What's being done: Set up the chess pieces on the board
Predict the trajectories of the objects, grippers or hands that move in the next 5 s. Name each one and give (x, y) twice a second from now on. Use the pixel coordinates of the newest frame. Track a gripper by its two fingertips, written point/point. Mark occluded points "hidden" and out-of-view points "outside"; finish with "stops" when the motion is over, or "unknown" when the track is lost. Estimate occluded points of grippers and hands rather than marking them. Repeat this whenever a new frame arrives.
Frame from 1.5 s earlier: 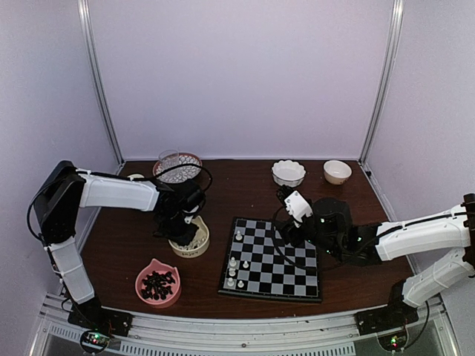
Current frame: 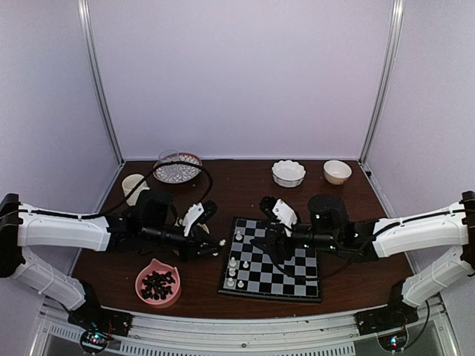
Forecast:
tall white chess piece: (219, 248) (224, 252) (229, 256) (234, 260) (235, 262) (235, 261) (236, 259) (236, 260) (237, 261) (236, 261) (236, 254)
robot's left gripper: (220, 246)/(221, 249) (231, 261)/(231, 263) (234, 264)/(234, 267) (234, 267)/(234, 270) (234, 263)/(235, 274) (234, 261)/(235, 271) (235, 265)/(235, 268) (235, 266)/(235, 269) (235, 269)/(236, 272) (235, 269)/(236, 272) (224, 249)/(227, 266)
robot's right gripper: (250, 243)/(260, 225) (242, 258)/(245, 244) (236, 266)/(238, 255) (236, 267)/(236, 263) (237, 263)/(237, 260) (239, 261)/(239, 259) (238, 264)/(240, 252) (238, 266)/(240, 253) (237, 267)/(239, 256) (237, 265)/(238, 262) (240, 256)/(241, 253)

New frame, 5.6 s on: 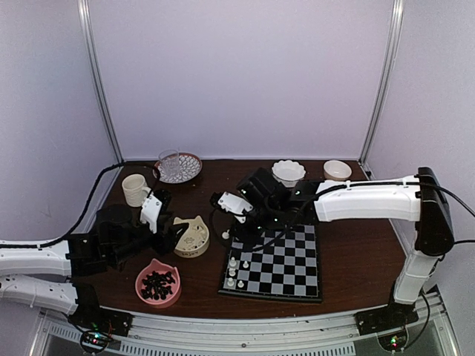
tall white chess piece: (229, 234) (237, 236) hidden hidden hidden hidden hidden hidden hidden (237, 253) (237, 253)
robot's left gripper: (172, 213)/(187, 224) (166, 210)/(182, 220) (168, 212)/(184, 222) (169, 213)/(185, 223) (171, 214)/(186, 224) (171, 214)/(186, 224) (171, 215)/(186, 225) (171, 215)/(187, 225) (172, 216)/(187, 226) (168, 217)/(183, 224) (185, 223)/(196, 228)
robot's right gripper: (231, 233)/(233, 231) (241, 234)/(242, 231) (241, 244)/(242, 241) (241, 248)/(242, 245) (238, 250)/(239, 247) (236, 252)/(237, 249) (236, 252)/(238, 248) (238, 253)/(240, 247) (237, 254)/(241, 244) (238, 237)/(243, 226) (252, 234)/(259, 224)

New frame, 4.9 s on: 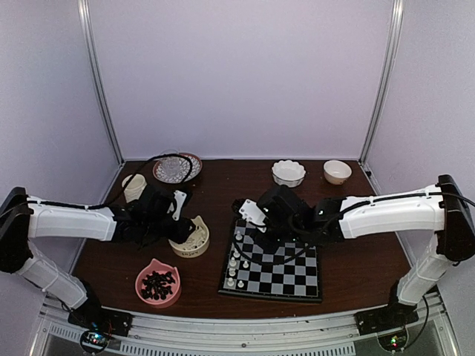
robot's left gripper: (184, 223)/(194, 228) (197, 231)/(205, 234) (199, 232)/(206, 235) (202, 232)/(206, 234) (203, 230)/(204, 231) (201, 227)/(202, 228) (223, 249)/(223, 250) (241, 268)/(242, 270) (247, 271)/(248, 272) stops
robot's right gripper: (252, 235)/(259, 224) (253, 228)/(262, 218) (252, 225)/(261, 215) (252, 225)/(261, 215) (252, 224)/(261, 214) (258, 223)/(268, 213) (273, 211)/(284, 204) (280, 208)/(292, 202) (286, 206)/(298, 201) (289, 204)/(301, 199) (289, 204)/(301, 198)

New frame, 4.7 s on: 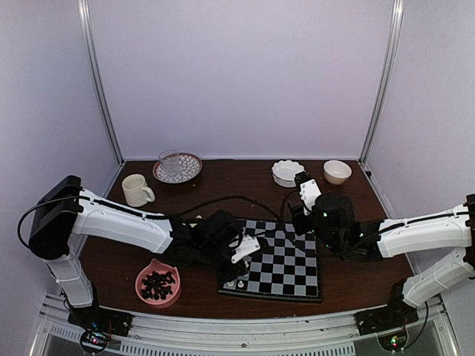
robot's left gripper: (246, 272)/(246, 273) (245, 272)/(245, 273) (245, 270)/(247, 275) (245, 269)/(247, 274) (215, 227)/(219, 231) (189, 226)/(192, 227) (194, 234)/(198, 236) (200, 231)/(204, 233) (195, 228)/(199, 230) (196, 230)/(204, 234) (191, 228)/(197, 231)

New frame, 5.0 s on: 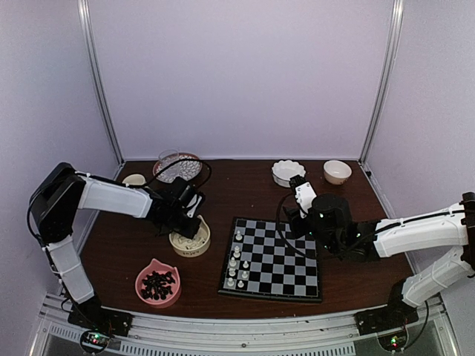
robot's left gripper: (191, 228)/(197, 231) (183, 225)/(190, 228) (189, 228)/(199, 232) (201, 232)/(206, 234) (196, 229)/(201, 231) (197, 230)/(206, 234) (202, 228)/(208, 231) (198, 228)/(203, 230) (193, 227)/(199, 229) (186, 230)/(194, 234) (188, 234)/(192, 237)

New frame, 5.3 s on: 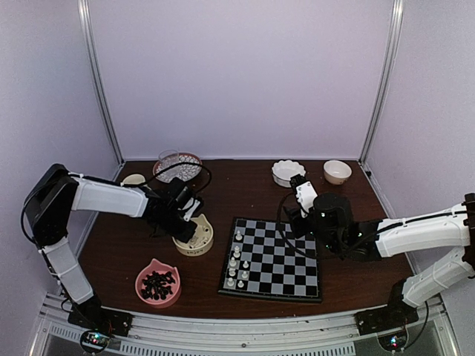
small white chess piece: hidden hidden hidden (253, 227) (264, 225) (273, 224) (278, 224) (281, 224) (278, 223) stops
robot's left gripper: (188, 234)/(191, 236) (193, 229)/(195, 230) (212, 229)/(213, 231) (255, 220)/(257, 221) (271, 218)/(272, 219) (280, 220)/(282, 221) (284, 221)/(286, 221) (284, 217)/(286, 217) (281, 214)/(283, 215) (276, 220)/(278, 221) (279, 219)/(281, 220)
robot's right gripper: (285, 207)/(297, 201) (283, 209)/(295, 203) (272, 213)/(283, 206) (280, 210)/(292, 202) (287, 224)/(304, 214) (273, 238)/(295, 221) (276, 230)/(293, 219) (279, 227)/(293, 218) (282, 227)/(296, 218) (283, 226)/(299, 216) (273, 234)/(284, 225)

